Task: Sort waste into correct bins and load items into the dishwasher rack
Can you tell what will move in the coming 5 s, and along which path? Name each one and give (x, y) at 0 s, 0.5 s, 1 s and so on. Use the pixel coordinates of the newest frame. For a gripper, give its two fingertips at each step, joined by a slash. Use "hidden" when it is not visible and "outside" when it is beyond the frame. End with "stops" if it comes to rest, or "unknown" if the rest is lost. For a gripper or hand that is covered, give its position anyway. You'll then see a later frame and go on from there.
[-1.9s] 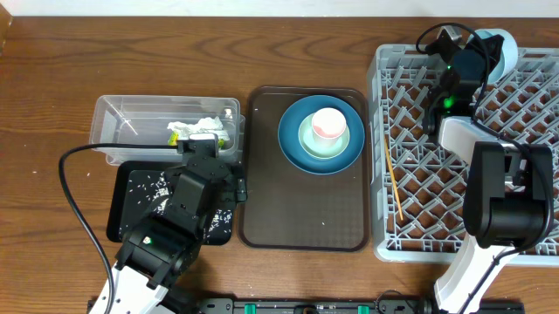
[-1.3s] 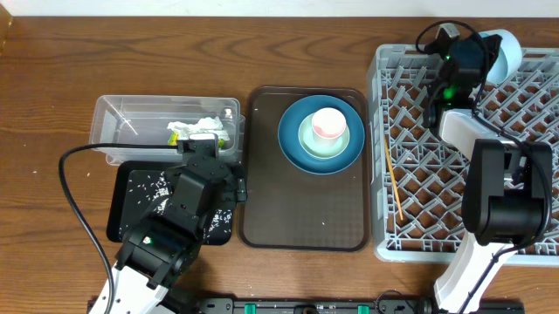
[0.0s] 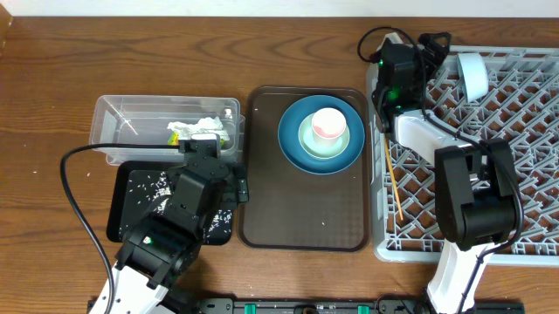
right gripper: (450, 42)/(438, 70) (478, 45)/(462, 72) (387, 88)/(379, 116) (329, 113)/(326, 144) (324, 114)/(320, 147) (322, 117)/(320, 146) (323, 118)/(322, 143) (324, 119)/(324, 141) (324, 119)/(325, 141) (328, 115)/(328, 136) (356, 89)/(358, 107)

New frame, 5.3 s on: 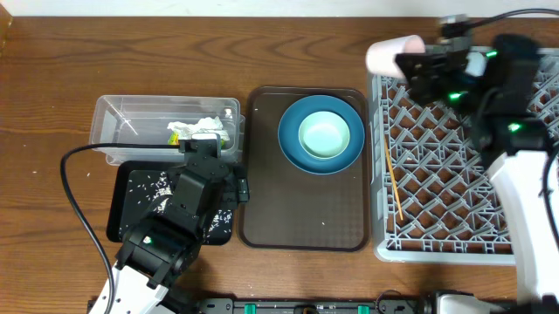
pale pink cup: (395, 56) (386, 70) (384, 82) (396, 75) (397, 89) hidden hidden (395, 96) (395, 96) hidden hidden
mint green bowl: (324, 135) (324, 135) (324, 135) (324, 135) (324, 135) (324, 135) (324, 135) (324, 135) (324, 135) (347, 118) (378, 93)
right gripper: (396, 58)/(400, 68) (401, 71)/(405, 77) (397, 84)/(402, 87) (401, 92)/(410, 86) (413, 103)/(423, 95) (392, 118)/(401, 102) (348, 136)/(355, 110) (312, 151)/(313, 124) (308, 145)/(307, 130) (334, 124)/(335, 118) (369, 97)/(373, 101)

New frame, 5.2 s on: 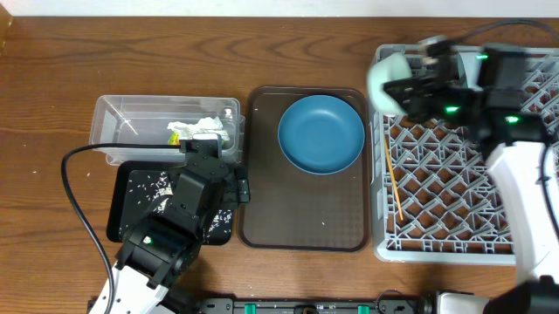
mint green bowl: (390, 84) (431, 78) (428, 91) (437, 99) (446, 108) (455, 116) stops
right gripper: (383, 86)/(389, 93) (435, 80)/(438, 85) (434, 91)/(437, 94) (448, 100)/(451, 101) (461, 109)/(466, 107) (475, 119)/(480, 113) (403, 129)/(416, 121) (339, 153)/(361, 143) (311, 167)/(345, 158) (312, 163)/(347, 163) (319, 158)/(348, 169)

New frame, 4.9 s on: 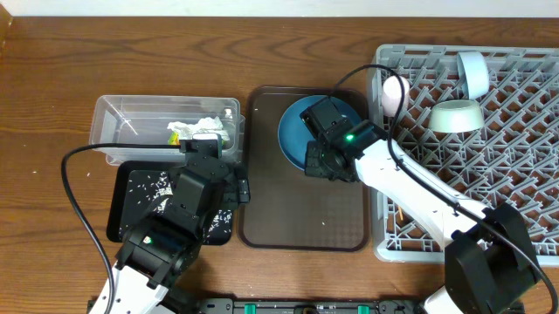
dark blue plate: (321, 134) (321, 134) (322, 137) (323, 139) (318, 145) (317, 138) (373, 133) hidden hidden hidden hidden
right gripper: (317, 158)/(348, 167) (327, 156)/(348, 177) (330, 160)/(345, 176) (334, 165)/(343, 175) (334, 169)/(339, 177) (343, 162)/(348, 169) (404, 154)/(409, 160) (477, 152)/(481, 158) (538, 153)/(542, 159) outside outside

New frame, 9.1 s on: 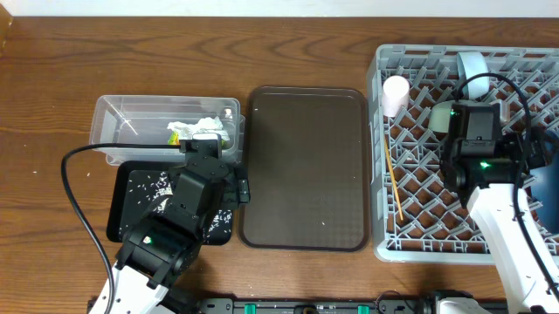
dark blue plate: (556, 182) (555, 182) (554, 182) (546, 183) (526, 188) (506, 192) (494, 194) stops
right gripper: (551, 147)/(553, 154) outside outside outside outside outside (521, 163)/(536, 185) (468, 162)/(500, 184) (436, 165)/(478, 184) stops

